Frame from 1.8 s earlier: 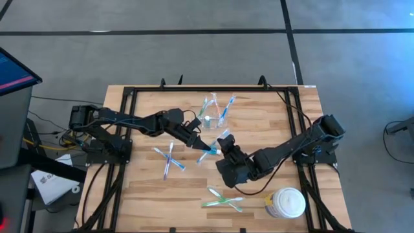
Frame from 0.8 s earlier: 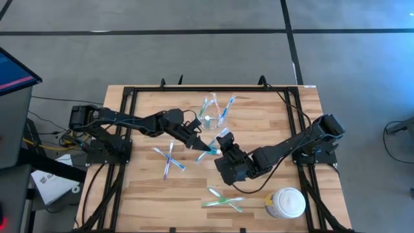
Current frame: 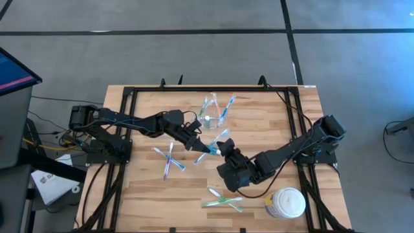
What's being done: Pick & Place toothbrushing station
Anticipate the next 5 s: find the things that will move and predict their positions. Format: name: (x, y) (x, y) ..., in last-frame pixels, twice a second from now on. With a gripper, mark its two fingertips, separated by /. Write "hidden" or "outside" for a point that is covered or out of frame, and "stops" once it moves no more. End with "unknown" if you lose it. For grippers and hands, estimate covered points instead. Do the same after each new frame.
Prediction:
teal and white toothbrush: (211, 147) (212, 146) (214, 139) (202, 126) (193, 115) (193, 111) (195, 108) (195, 105) (196, 106) (197, 108) (198, 109)
robot's left gripper: (210, 151)/(210, 152) (211, 150)/(211, 150) (213, 144)/(213, 145) (203, 130)/(203, 131) (193, 117)/(193, 118) (194, 112)/(195, 113) (197, 110)/(198, 111) (196, 106)/(197, 107) (198, 106)/(199, 107) stops
robot's right gripper: (219, 144)/(217, 142) (224, 146)/(223, 141) (234, 143)/(234, 139) (242, 135)/(244, 131) (246, 127)/(248, 124) (261, 119)/(264, 117) (257, 131)/(258, 129) (252, 131)/(253, 130) stops

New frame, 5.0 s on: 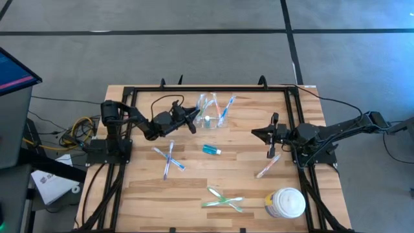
robot's left gripper: (198, 108)/(200, 110) (199, 109)/(201, 111) (199, 110)/(201, 112) (199, 110)/(201, 112) (196, 111)/(198, 113) (196, 110)/(198, 113) (188, 110)/(190, 113) (182, 127)/(184, 129) (179, 141)/(180, 143) (180, 143)/(181, 145) (173, 149)/(174, 150)

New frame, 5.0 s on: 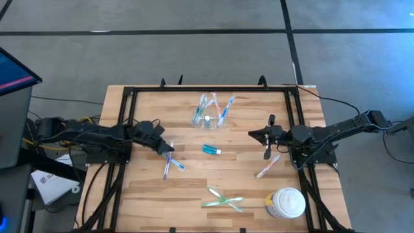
robot's left gripper: (173, 149)/(174, 150) (172, 158)/(172, 158) (164, 159)/(164, 159) (161, 168)/(162, 168) (164, 168)/(164, 168) (163, 167)/(166, 169) (161, 168)/(166, 171) (164, 165)/(169, 168) stops

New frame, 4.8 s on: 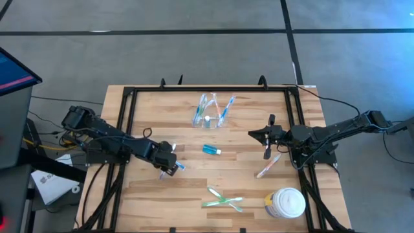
purple and white toothbrush: (168, 161) (173, 155) (179, 148) (184, 142) (191, 133) (200, 130) (206, 129) stops
robot's left gripper: (165, 166)/(167, 167) (167, 166)/(168, 167) (174, 154)/(175, 155) (185, 145)/(186, 146) (192, 136)/(193, 137) (202, 133)/(203, 134) (208, 133)/(208, 135) stops
robot's right gripper: (248, 133)/(248, 132) (248, 133)/(248, 132) (248, 133)/(248, 132) (248, 133)/(248, 132) (247, 131)/(247, 130) (240, 122)/(240, 121) (223, 125)/(223, 124) (215, 131)/(215, 130) (213, 132)/(214, 127) (210, 129)/(211, 121) (208, 129)/(209, 120)

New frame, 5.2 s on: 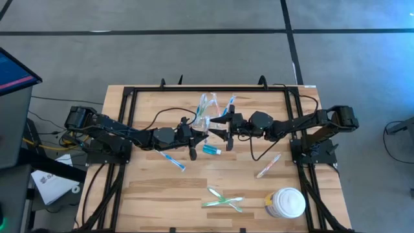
purple and white toothbrush: (207, 129) (206, 129) (206, 129) (206, 129) (206, 129) (206, 129) (207, 127) (210, 121) (212, 116) (216, 111) (220, 106)
robot's left gripper: (208, 134)/(209, 135) (208, 134)/(208, 135) (207, 133)/(207, 134) (207, 133)/(207, 134) (207, 133)/(207, 134) (206, 133)/(207, 135) (205, 130)/(207, 135) (200, 126)/(203, 134) stops
robot's right gripper: (208, 129)/(209, 121) (201, 131)/(202, 123) (200, 130)/(201, 122) (200, 128)/(201, 123) (200, 128)/(200, 125) (200, 128)/(200, 127) (201, 126)/(201, 126) (201, 123)/(201, 123) (207, 114)/(207, 114) (211, 106)/(211, 105) (214, 103)/(214, 103)

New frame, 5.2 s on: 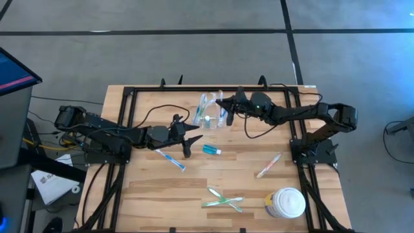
purple and white toothbrush: (221, 104) (222, 107) (222, 107) (222, 109) (222, 112) (222, 115) (222, 115) (223, 115) stops
robot's right gripper: (216, 101)/(216, 101) (217, 103)/(217, 102) (217, 103)/(217, 103) (223, 104)/(223, 104) (222, 106)/(222, 106) (218, 111)/(218, 110) (218, 111)/(218, 110) (217, 113)/(219, 109) (217, 113)/(220, 106) (221, 107)/(224, 100) (227, 103)/(231, 95)

